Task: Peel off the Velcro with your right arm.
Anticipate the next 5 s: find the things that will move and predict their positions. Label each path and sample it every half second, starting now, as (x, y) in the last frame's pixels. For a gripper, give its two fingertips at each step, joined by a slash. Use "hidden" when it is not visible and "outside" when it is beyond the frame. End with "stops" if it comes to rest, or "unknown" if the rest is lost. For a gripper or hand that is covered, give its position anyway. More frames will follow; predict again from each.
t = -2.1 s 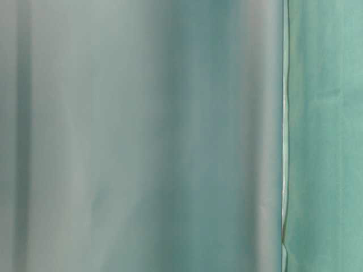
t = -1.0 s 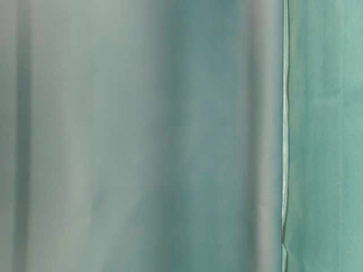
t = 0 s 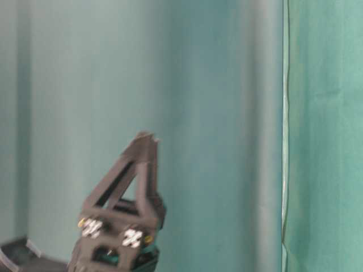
black Velcro strap bundle: hidden hidden hidden hidden hidden hidden hidden (338, 117) (241, 128) (207, 135) (184, 137)
left gripper: (145, 133)/(155, 139) (231, 131)/(235, 135) (309, 130)/(312, 136) outside outside outside outside (348, 125)/(350, 129) (252, 133)/(254, 137) (211, 135)/(218, 140) (185, 134)/(194, 140)

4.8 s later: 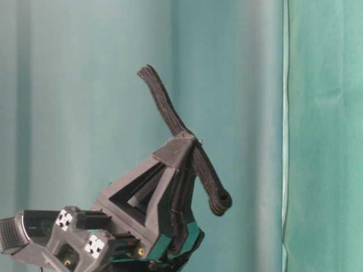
black Velcro strap bundle: (187, 139) (180, 136) (180, 136) (182, 138) (183, 139) (183, 139) (183, 139) (183, 139) (184, 141) (185, 142) (186, 143)
left gripper: (188, 135)/(197, 141) (180, 132)/(190, 138) (180, 132)/(191, 139) (183, 134)/(193, 140) (184, 135)/(195, 141) (185, 135)/(195, 141) (185, 134)/(195, 141) (185, 134)/(195, 141) (186, 135)/(196, 142) stops
right gripper: outside (125, 25)/(170, 0) (130, 37)/(175, 12) (136, 53)/(181, 28) (142, 66)/(186, 41) (144, 69)/(188, 43) (147, 72)/(190, 45) (149, 74)/(190, 49) (151, 73)/(179, 57) (153, 72)/(169, 65) (154, 72)/(163, 71)

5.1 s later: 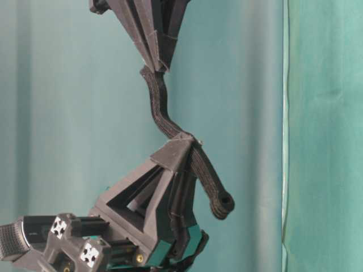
black Velcro strap bundle: (186, 143) (186, 144) (185, 143) (187, 143) (189, 143) (190, 143) (192, 145) stops
right gripper: (154, 72)/(163, 71) (168, 100)/(177, 99) (182, 124)/(192, 122) (202, 129)/(212, 127) (222, 135)/(232, 131) (247, 139)/(257, 135) (275, 143)/(285, 139) (293, 143)/(303, 137) (304, 139)/(314, 133) (302, 131)/(327, 114) (291, 121)/(342, 84)

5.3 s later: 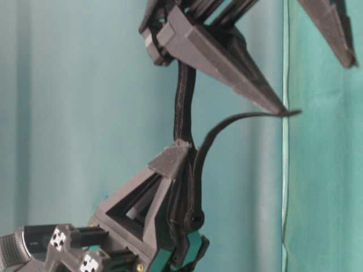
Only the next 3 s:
black Velcro strap bundle: (192, 147) (189, 163) (188, 178) (203, 188) (216, 200) (230, 188) (286, 161)
left gripper: (184, 143)/(193, 150) (186, 168)/(192, 173) (183, 186)/(189, 190) (202, 197)/(208, 200) (218, 211)/(221, 213) (233, 199)/(236, 201) (289, 170)/(290, 174)
right gripper: (284, 114)/(351, 65) (265, 61)/(326, 12) (249, 23)/(301, 0) (212, 53)/(241, 27) (203, 62)/(214, 50) (197, 64)/(209, 52) (199, 63)/(210, 52)

